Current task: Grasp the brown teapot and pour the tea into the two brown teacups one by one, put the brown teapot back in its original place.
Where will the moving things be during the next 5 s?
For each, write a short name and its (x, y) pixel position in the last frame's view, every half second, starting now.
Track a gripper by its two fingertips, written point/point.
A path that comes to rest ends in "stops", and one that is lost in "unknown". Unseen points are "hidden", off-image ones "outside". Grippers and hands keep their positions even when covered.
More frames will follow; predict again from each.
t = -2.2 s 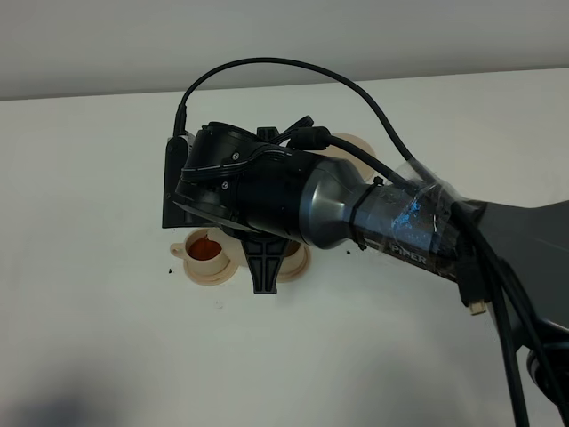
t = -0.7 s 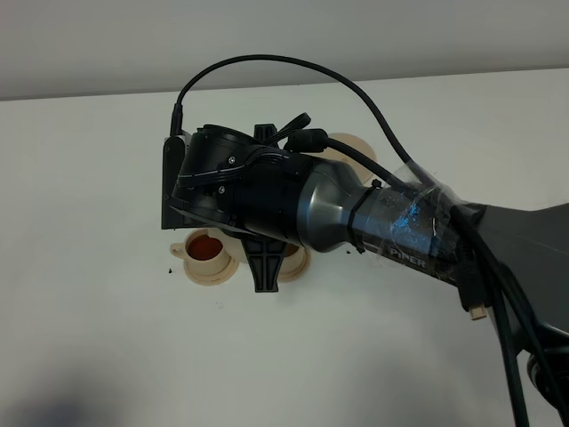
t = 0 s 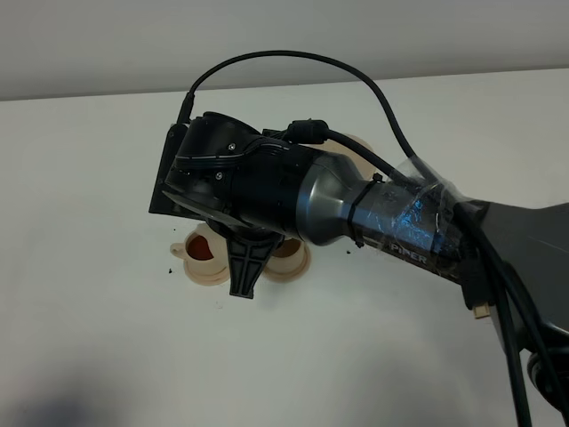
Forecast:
brown teapot: (243, 233) (239, 231) (228, 175) (232, 170) (231, 233) (238, 293) (267, 314) (323, 287) (349, 260) (343, 253) (334, 254)
black robot gripper: (274, 234)/(276, 225) (273, 236)/(278, 228) (263, 187)/(270, 179) (268, 185)/(275, 178) (267, 249)/(274, 242) (273, 309)/(280, 302) (302, 329)/(309, 322) (357, 300)/(364, 293) (381, 271)/(388, 264) (377, 262)/(382, 255) (368, 261)/(373, 253)

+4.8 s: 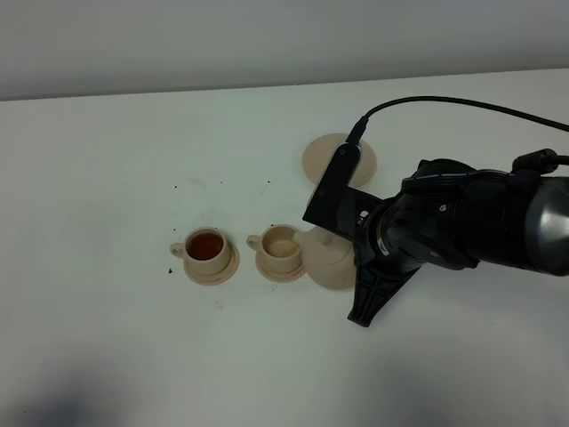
brown teapot: (335, 255) (333, 253) (329, 253) (326, 252) (326, 248) (326, 243) (325, 235) (325, 230) stops
black robot gripper: (369, 263)/(374, 255) (367, 259)/(371, 251) (363, 256)/(366, 247) (360, 252)/(362, 243) (359, 247)/(361, 238) (358, 241)/(360, 232) (357, 234)/(358, 225) (357, 229)/(357, 220) stops

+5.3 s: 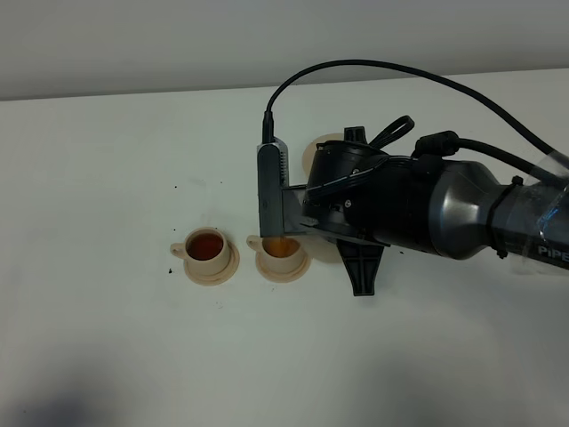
black robot gripper: (355, 226)/(354, 217) (355, 225)/(354, 216) (355, 224)/(354, 215) (356, 223)/(354, 214) (356, 221)/(353, 212) (355, 219)/(352, 210) stops

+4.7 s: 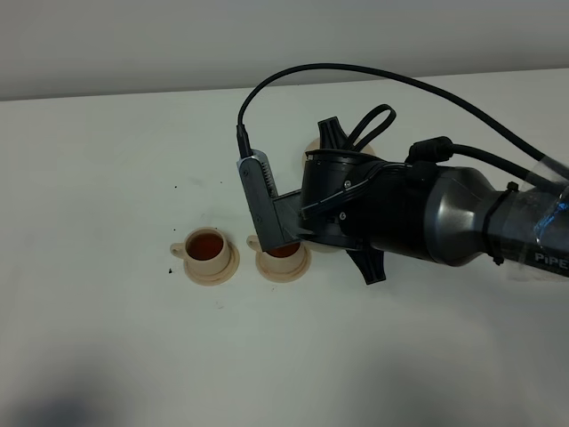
brown teapot: (322, 221) (324, 226) (322, 224) (320, 222) (320, 222) (320, 222) (320, 222) (320, 222) (321, 225) (326, 231) (332, 213)
black robot gripper: (351, 215)/(349, 206) (352, 221)/(349, 212) (350, 218)/(347, 209) (348, 215)/(344, 206) (348, 215)/(344, 206) (348, 215)/(344, 206) (348, 215)/(344, 206) (348, 216)/(344, 207) (349, 219)/(346, 210) (353, 227)/(352, 218) (359, 217)/(362, 210)

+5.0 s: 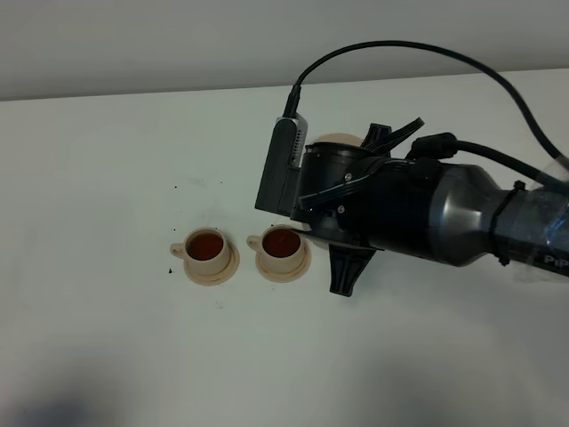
brown teapot: (331, 218) (345, 161) (346, 133) (337, 133) (333, 149) stops
black robot gripper: (357, 222)/(360, 213) (368, 178)/(375, 172) (365, 153)/(373, 149) (354, 155)/(362, 152) (349, 173)/(359, 168) (348, 178)/(366, 168) (357, 188)/(387, 173) (421, 233)/(457, 216) (549, 357)/(567, 342) outside outside

